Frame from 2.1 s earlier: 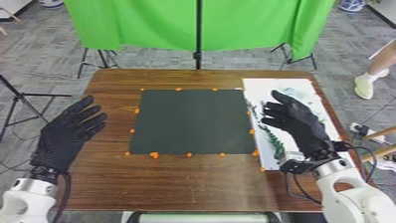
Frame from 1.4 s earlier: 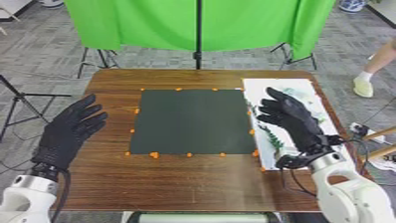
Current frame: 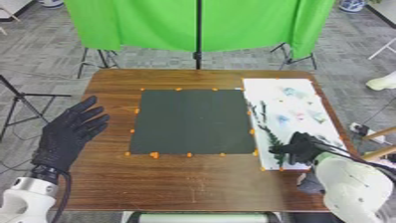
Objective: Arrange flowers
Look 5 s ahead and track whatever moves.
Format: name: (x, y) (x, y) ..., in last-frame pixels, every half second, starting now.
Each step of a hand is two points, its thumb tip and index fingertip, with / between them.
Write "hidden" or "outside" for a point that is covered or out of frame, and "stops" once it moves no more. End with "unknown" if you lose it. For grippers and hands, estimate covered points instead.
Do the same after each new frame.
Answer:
green fern sprig: (275, 145) (275, 145) (275, 145) (275, 145) (275, 146) (278, 142) (262, 128) (210, 113) (175, 120) (160, 134) (159, 134)
left black-gloved robot hand: (106, 125)/(109, 116) (107, 125)/(109, 116) (107, 126)/(110, 116) (108, 126)/(110, 117) (108, 126)/(111, 118) (106, 125)/(108, 117) (94, 127)/(97, 118) (74, 134)/(78, 126) (79, 133)/(83, 124) (94, 127)/(98, 118) (97, 127)/(101, 117)
right black-gloved robot hand: (291, 163)/(269, 150) (292, 159)/(272, 154) (278, 163)/(268, 156) (275, 165)/(269, 156) (273, 167)/(270, 159) (276, 161)/(275, 153) (258, 144)/(258, 136) (207, 126)/(205, 118) (174, 135)/(171, 128) (161, 152)/(158, 146) (161, 150)/(150, 139)

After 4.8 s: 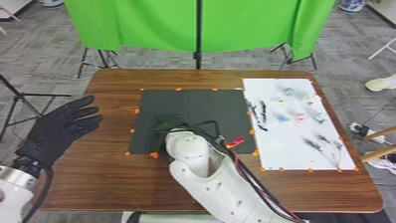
three-branched sprig with buds: (325, 149) (325, 149) (325, 149) (325, 149) (325, 149) (326, 149) (324, 145) (300, 122) (254, 106) (208, 114) (192, 126)
left black-gloved robot hand: (98, 126)/(102, 117) (96, 127)/(100, 118) (84, 135)/(88, 126) (76, 135)/(80, 126) (73, 134)/(76, 126) (74, 134)/(78, 126) (75, 135)/(79, 127) (76, 136)/(79, 128) (78, 137)/(82, 129) (83, 139)/(86, 130) (85, 139)/(89, 131)
right black-gloved robot hand: (161, 152)/(157, 146) (161, 147)/(140, 129) (191, 94)/(166, 82) (294, 124)/(271, 113) (352, 151)/(330, 143) (340, 166)/(326, 156) (329, 164)/(323, 153) (309, 143)/(299, 130) (263, 125)/(252, 113) (215, 129)/(208, 120) (200, 141)/(195, 132)

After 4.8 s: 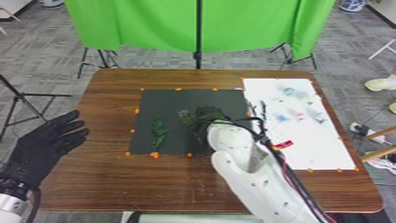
three-branched sprig with buds: (194, 124) (189, 130) (187, 134) stops
right black-gloved robot hand: (200, 140)/(195, 131) (199, 143)/(194, 135) (197, 147)/(191, 139) (193, 151)/(187, 141) (196, 144)/(185, 134) (202, 126)/(188, 113) (227, 124)/(214, 113) (252, 122)/(241, 113) (261, 122)/(251, 113) (259, 122)/(251, 114) (256, 122)/(251, 114)

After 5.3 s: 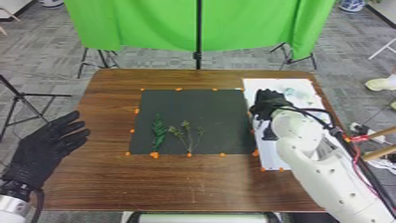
dark green forked sprig: (257, 115) (257, 116) (256, 118) (255, 119) (252, 118) (242, 118) (230, 126) (220, 133) stops
right black-gloved robot hand: (255, 121)/(249, 112) (257, 117)/(246, 111) (256, 128)/(250, 123) (254, 130)/(249, 124) (254, 125)/(249, 117) (248, 122)/(243, 113) (234, 138)/(229, 129) (224, 149)/(219, 141) (223, 150)/(218, 142) (225, 151)/(218, 142) (230, 151)/(219, 139)

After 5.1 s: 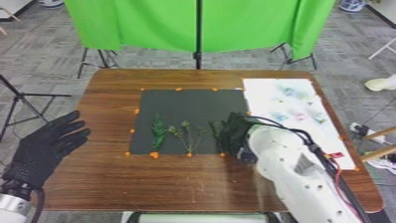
left black-gloved robot hand: (86, 140)/(90, 131) (85, 140)/(89, 131) (84, 139)/(88, 131) (79, 135)/(83, 126) (74, 131)/(78, 122) (72, 126)/(76, 118) (82, 121)/(87, 112) (91, 117)/(95, 109) (97, 115)/(102, 107) (104, 112)/(108, 104) (106, 111)/(111, 103)
right black-gloved robot hand: (231, 151)/(220, 139) (262, 116)/(246, 104) (285, 130)/(277, 118) (257, 119)/(252, 108) (230, 109)/(226, 99) (200, 104)/(196, 95) (155, 123)/(152, 113) (138, 132)/(134, 122) (138, 136)/(134, 125) (139, 139)/(134, 128) (139, 140)/(133, 124)

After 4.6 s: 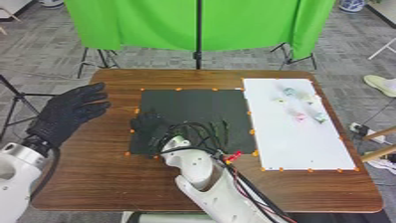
left black-gloved robot hand: (105, 111)/(110, 103) (106, 111)/(111, 103) (102, 111)/(107, 103) (92, 117)/(96, 109) (86, 127)/(90, 118) (85, 128)/(90, 119) stops
right black-gloved robot hand: (139, 139)/(134, 129) (139, 140)/(133, 123) (140, 136)/(133, 115) (183, 119)/(176, 102) (259, 109)/(250, 96) (286, 123)/(277, 109) (312, 136)/(305, 123) (303, 134)/(296, 121) (303, 135)/(296, 123) (300, 133)/(295, 121) (294, 121)/(288, 107)

